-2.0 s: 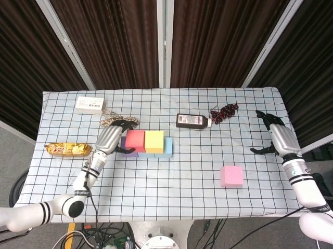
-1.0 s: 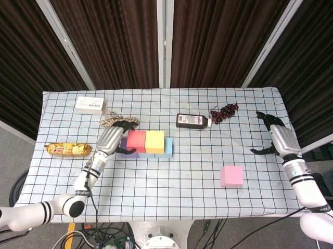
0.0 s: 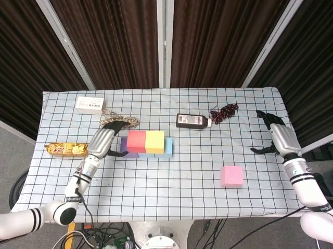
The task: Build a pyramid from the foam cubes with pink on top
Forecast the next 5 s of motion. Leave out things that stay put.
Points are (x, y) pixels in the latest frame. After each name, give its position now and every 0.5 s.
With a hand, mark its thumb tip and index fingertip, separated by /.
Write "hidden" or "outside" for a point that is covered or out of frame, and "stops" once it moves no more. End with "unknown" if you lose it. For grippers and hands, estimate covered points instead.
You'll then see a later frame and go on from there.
left robot hand: (128, 152)/(130, 123) (101, 152)/(98, 125) (114, 151)/(111, 123) (118, 151)/(116, 123) (122, 150)/(121, 123) (124, 150)/(123, 122) (124, 150)/(123, 123) (114, 151)/(112, 123) (88, 153)/(82, 124) (66, 156)/(55, 126) (60, 161)/(48, 131)
right robot hand: (251, 149)/(257, 110) (247, 146)/(253, 107) (250, 146)/(256, 108) (251, 147)/(257, 109) (251, 147)/(257, 110) (252, 147)/(258, 110) (252, 147)/(259, 110) (253, 149)/(258, 111) (252, 160)/(253, 122) (246, 178)/(243, 141) (234, 185)/(229, 149)

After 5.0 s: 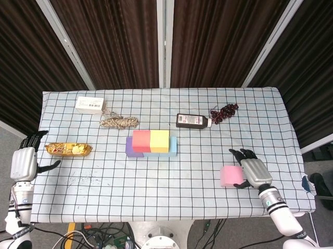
pink foam cube: (232, 176) (232, 176) (231, 172) (212, 141) (175, 132) (159, 134) (153, 134) (148, 134) (147, 134) stops
left robot hand: (60, 161)/(48, 131) (61, 164)/(50, 135) (61, 165)/(50, 136) (62, 168)/(50, 138) (64, 173)/(53, 143) (64, 175)/(54, 145) (62, 176)/(51, 146) (59, 176)/(48, 146) (58, 177)/(47, 147) stops
right robot hand: (234, 185)/(229, 149) (232, 187)/(226, 154) (231, 182)/(225, 148) (213, 152)/(206, 112) (177, 142)/(162, 103) (160, 142)/(144, 106) (154, 143)/(139, 107) (148, 144)/(135, 107) (147, 144)/(134, 107) stops

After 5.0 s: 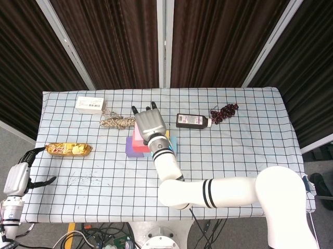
right robot hand: (145, 143)/(133, 107) (145, 144)/(133, 108) (145, 144)/(133, 107) (145, 143)/(134, 106) (143, 143)/(134, 107) (143, 144)/(133, 107) (143, 143)/(134, 107) (144, 144)/(134, 108) (145, 144)/(136, 110) (148, 145)/(137, 109) (165, 143)/(154, 103)

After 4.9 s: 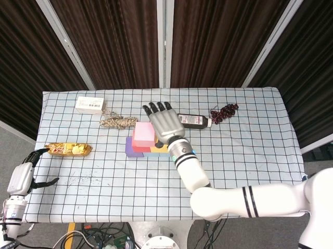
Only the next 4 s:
left robot hand: (59, 178)/(49, 149) (62, 176)/(52, 146) (65, 173)/(54, 144) (61, 173)/(49, 143) (60, 173)/(48, 144) (60, 173)/(48, 144) (59, 174)/(48, 145) (53, 176)/(40, 147) (47, 191)/(35, 160)
right robot hand: (156, 145)/(144, 106) (190, 140)/(184, 101) (206, 148)/(204, 115) (185, 147)/(183, 115) (177, 146)/(175, 114) (175, 145)/(172, 114) (190, 145)/(188, 111) (239, 160)/(239, 122) (267, 187)/(272, 151)

